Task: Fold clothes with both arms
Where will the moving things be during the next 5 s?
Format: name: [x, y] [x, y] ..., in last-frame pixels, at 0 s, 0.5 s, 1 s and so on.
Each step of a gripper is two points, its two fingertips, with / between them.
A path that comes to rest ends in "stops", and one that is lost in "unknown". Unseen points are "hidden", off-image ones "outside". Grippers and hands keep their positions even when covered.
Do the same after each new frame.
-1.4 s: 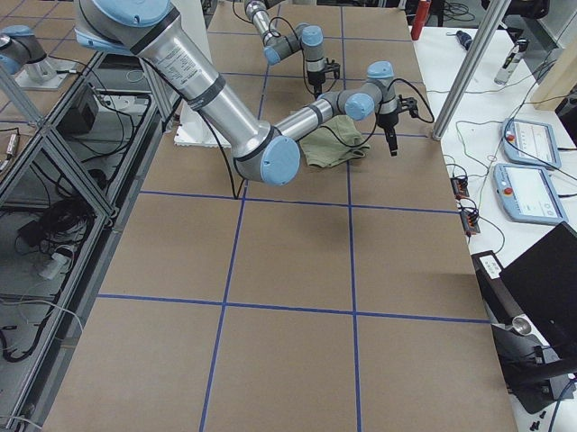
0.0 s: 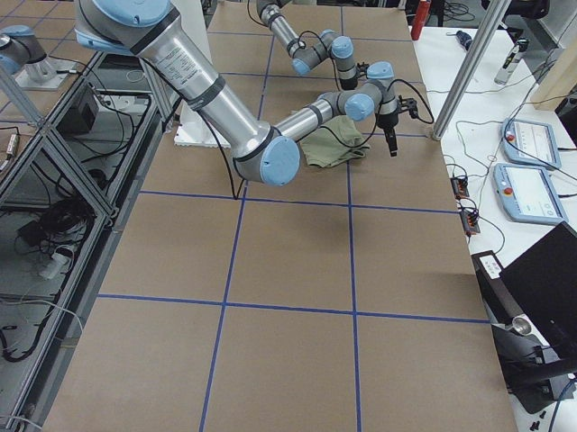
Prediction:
robot's left gripper: [351, 100]/[354, 112] [365, 85]/[368, 97] [367, 53]/[365, 63] [367, 7]/[359, 18] outside outside outside stops
robot's right gripper: [390, 142]/[394, 156] [387, 143]/[391, 158] [395, 158]/[402, 175] [391, 202]/[404, 224] [334, 253]/[342, 282] [309, 260]/[313, 291] stops

